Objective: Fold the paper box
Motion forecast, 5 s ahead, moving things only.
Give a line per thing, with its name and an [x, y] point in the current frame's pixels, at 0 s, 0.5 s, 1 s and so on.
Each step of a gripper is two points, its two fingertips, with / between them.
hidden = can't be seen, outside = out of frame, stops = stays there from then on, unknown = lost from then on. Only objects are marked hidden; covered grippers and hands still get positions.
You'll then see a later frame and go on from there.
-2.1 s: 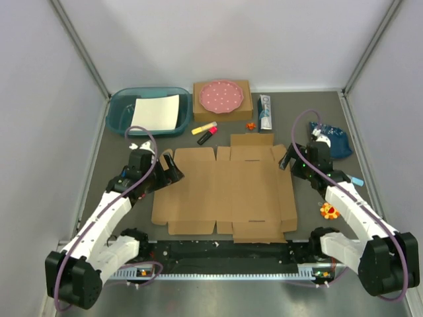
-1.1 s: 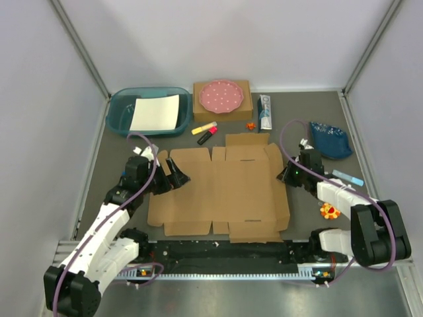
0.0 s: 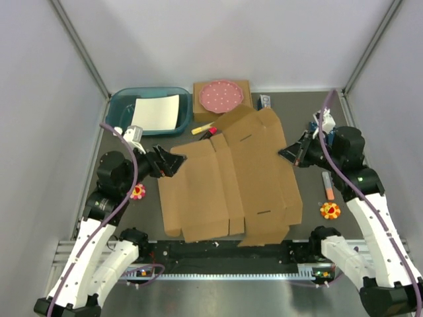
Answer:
brown cardboard box blank: [233, 181] [235, 186] [239, 185] [230, 196] [221, 199] [221, 199] [221, 199] [221, 199] [221, 199] [222, 198] [232, 187]
robot's left gripper: [168, 155]/[185, 155] [172, 135]/[189, 140] [144, 122]/[164, 127] [122, 126]/[144, 124] [131, 131]/[153, 129] [146, 139]/[165, 137] [195, 139]/[214, 144] [203, 133]/[218, 143] [207, 134]/[221, 143] [215, 142]/[220, 146] [216, 128]/[216, 128]
robot's right gripper: [278, 152]/[278, 152] [275, 146]/[275, 146] [278, 151]/[278, 151] [269, 151]/[269, 151] [251, 140]/[268, 141] [282, 164]/[301, 174] [280, 185]/[296, 199] [276, 180]/[293, 190] [274, 181]/[292, 189] [273, 180]/[291, 188] [284, 162]/[302, 169]

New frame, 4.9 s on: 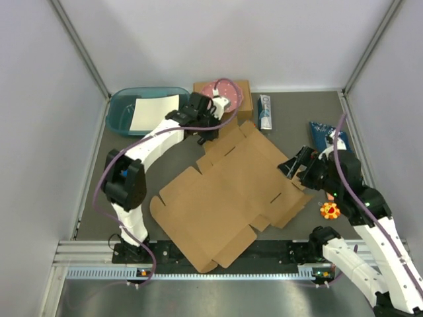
brown cardboard box blank: [229, 196] [244, 137] [242, 169] [238, 195] [234, 196] [234, 196] [231, 198] [227, 201] stops
robot's left gripper: [217, 136]/[217, 136] [189, 103]/[189, 103] [186, 154]/[186, 154] [183, 151]/[183, 151] [171, 151]/[181, 150] [209, 195]/[218, 197] [209, 224]/[216, 226] [191, 223]/[200, 224] [162, 163]/[182, 157] [171, 162]/[186, 155] [172, 158]/[186, 152]
robot's right gripper: [280, 166]/[297, 173] [303, 147]/[322, 155] [295, 162]/[314, 170] [281, 179]/[300, 186] [275, 187]/[293, 192] [278, 166]/[299, 172] [272, 173]/[291, 180] [274, 179]/[292, 186] [267, 165]/[285, 168] [260, 163]/[276, 162] [259, 163]/[276, 162]

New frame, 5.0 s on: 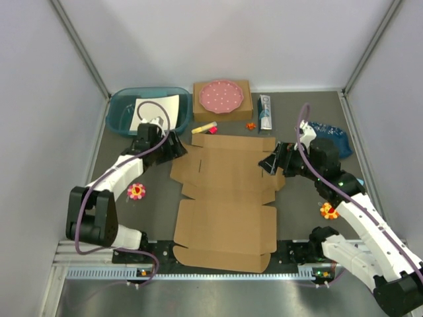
brown cardboard box blank: [226, 201] [226, 201] [232, 203] [241, 217] [240, 210] [240, 207] [241, 207] [239, 207] [231, 210] [222, 213] [225, 213]
robot's left gripper: [171, 157]/[186, 151] [170, 157]/[184, 152] [185, 154]/[186, 154] [193, 172]/[193, 172] [187, 168]/[187, 168] [191, 164]/[191, 164] [192, 165]/[192, 165] [190, 166]/[190, 166] [188, 166]/[188, 166] [176, 157]/[186, 157] [175, 164]/[185, 164]
robot's right gripper: [259, 163]/[276, 162] [260, 163]/[276, 163] [260, 165]/[277, 164] [262, 162]/[278, 160] [249, 155]/[267, 147] [234, 147]/[248, 134] [226, 144]/[237, 130] [225, 145]/[232, 136] [226, 144]/[227, 142] [233, 152]/[233, 152] [244, 153]/[244, 153]

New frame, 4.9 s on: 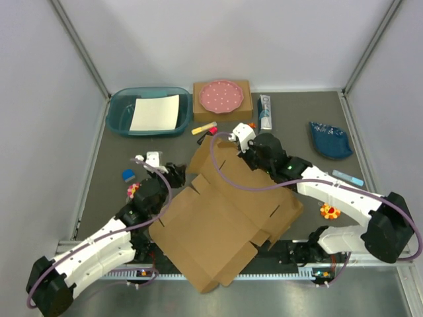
brown cardboard box blank: [224, 214] [227, 211] [227, 212] [227, 213] [236, 217] [233, 217] [231, 219] [232, 223] stops
robot's left gripper: [175, 164]/[184, 164] [187, 183]/[198, 184] [191, 184]/[201, 185] [198, 180]/[204, 180] [213, 186]/[213, 186] [213, 185]/[218, 188] [191, 164]/[203, 167] [173, 159]/[187, 159] [187, 159]/[200, 161] [189, 161]/[202, 164] [186, 160]/[198, 164]
robot's right gripper: [244, 153]/[244, 153] [244, 149]/[244, 149] [243, 152]/[243, 152] [242, 153]/[242, 153] [242, 153]/[242, 153] [242, 154]/[242, 154] [240, 157]/[240, 157] [242, 160]/[242, 160] stops

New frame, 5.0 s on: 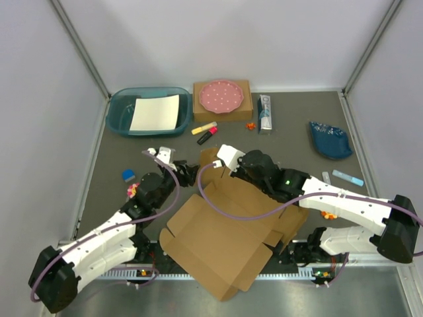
brown cardboard box blank: [233, 223] [233, 223] [239, 222] [241, 221] stops
robot's left gripper: [186, 161]/[198, 164] [195, 166]/[203, 168] [209, 169]/[209, 169] [216, 171]/[216, 171] [217, 173]/[217, 173] [217, 178]/[217, 178] [222, 183]/[225, 184] [213, 178]/[218, 182] [198, 177]/[206, 180] [209, 173]/[220, 179] [215, 179]/[227, 187]
robot's right gripper: [241, 161]/[241, 161] [241, 161]/[241, 161] [244, 155]/[244, 155] [245, 153]/[245, 153] [248, 160]/[248, 160] [245, 165]/[245, 165] stops

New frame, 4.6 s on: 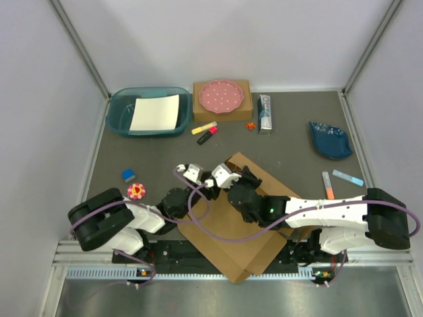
brown cardboard box blank: [243, 219] [243, 219] [243, 219] [242, 218] [240, 218] [240, 214] [241, 208] [240, 208] [239, 208] [238, 206] [236, 204]
robot's left gripper: [213, 172]/[224, 178] [216, 177]/[230, 185] [219, 169]/[233, 177] [228, 162]/[236, 167] [233, 165]/[233, 165] [231, 159]/[231, 159] [225, 152]/[226, 152] [216, 158]/[216, 158] [212, 161]/[212, 161] [211, 162]/[211, 162] [201, 165]/[201, 165]
robot's right gripper: [245, 167]/[245, 167] [244, 168]/[244, 168] [243, 168]/[243, 168] [243, 168]/[243, 168] [233, 177]/[241, 168] [237, 181]/[251, 165] [243, 172]/[261, 158] [240, 155]/[240, 155] [233, 162]/[233, 162] [233, 161]/[233, 161] [278, 152]/[285, 151]

